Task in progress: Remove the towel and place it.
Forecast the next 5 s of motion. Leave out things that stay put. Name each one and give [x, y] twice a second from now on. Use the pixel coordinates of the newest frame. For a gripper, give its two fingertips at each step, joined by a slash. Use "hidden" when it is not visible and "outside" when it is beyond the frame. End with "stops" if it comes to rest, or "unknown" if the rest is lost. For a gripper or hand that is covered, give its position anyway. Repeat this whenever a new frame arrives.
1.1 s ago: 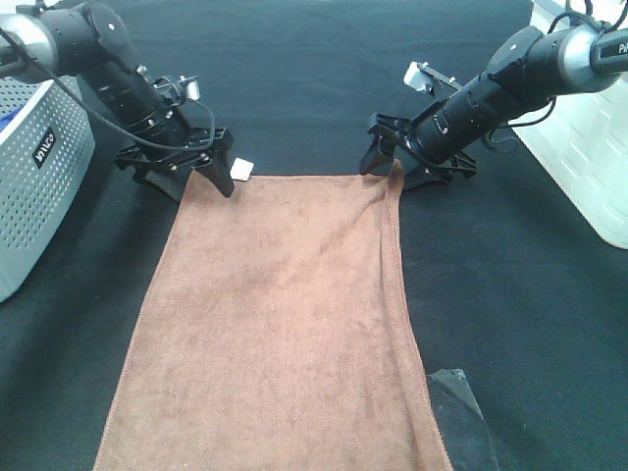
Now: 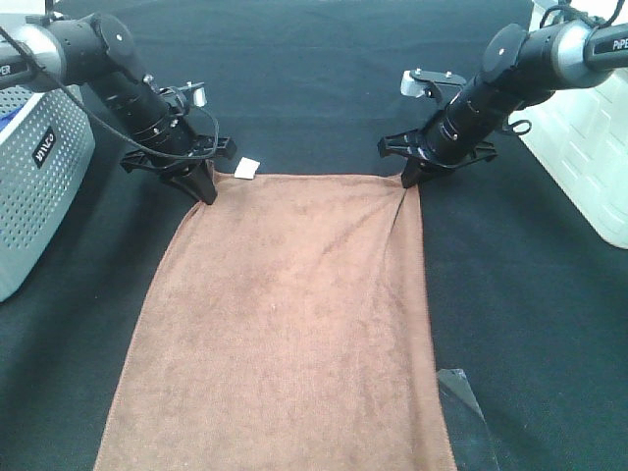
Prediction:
brown towel: [289, 335] [295, 327] [302, 318] [311, 303] [313, 304] [315, 306] [315, 309] [315, 312] stops
left gripper: [212, 202]/[206, 201] [211, 186]/[206, 185] [212, 159]/[207, 158] [215, 128]/[211, 127] [224, 115]/[219, 115] [232, 111]/[227, 112] [236, 120]/[231, 121] [240, 117]/[233, 121] [247, 97]/[234, 107] [250, 86]/[235, 99] outside
right gripper: [404, 184]/[408, 186] [408, 165]/[412, 167] [412, 140]/[417, 142] [414, 94]/[420, 97] [412, 96]/[417, 99] [408, 106]/[414, 109] [404, 118]/[410, 121] [401, 112]/[410, 118] [398, 94]/[411, 106] [395, 84]/[412, 100] outside

